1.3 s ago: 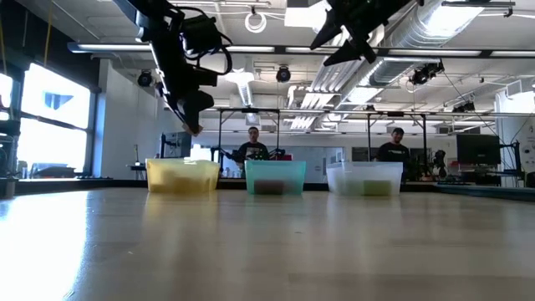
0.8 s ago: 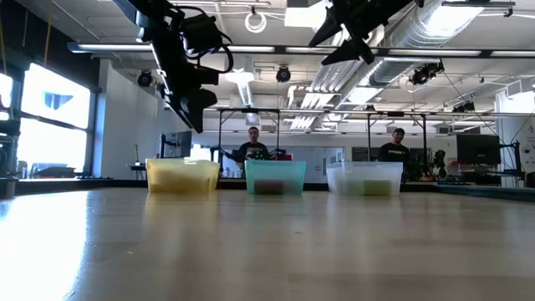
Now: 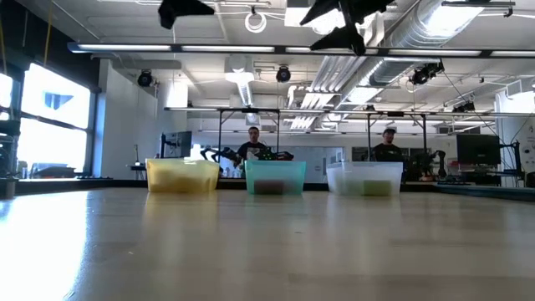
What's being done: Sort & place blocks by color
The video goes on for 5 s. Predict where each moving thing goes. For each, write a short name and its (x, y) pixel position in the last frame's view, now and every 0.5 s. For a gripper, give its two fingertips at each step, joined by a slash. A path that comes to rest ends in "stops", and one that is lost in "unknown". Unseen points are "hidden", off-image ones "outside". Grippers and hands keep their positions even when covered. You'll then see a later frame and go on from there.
robot's left gripper: (218, 18)/(221, 4) (171, 19)/(168, 1) (152, 58)/(148, 44) (150, 97)/(147, 84) stops
robot's right gripper: (300, 28)/(309, 49) (292, 3)/(301, 29) outside/(303, 22) outside (404, 12)/(403, 33) (408, 61)/(405, 81) (408, 76)/(402, 99) (412, 103)/(409, 121) (421, 100)/(415, 122) stops

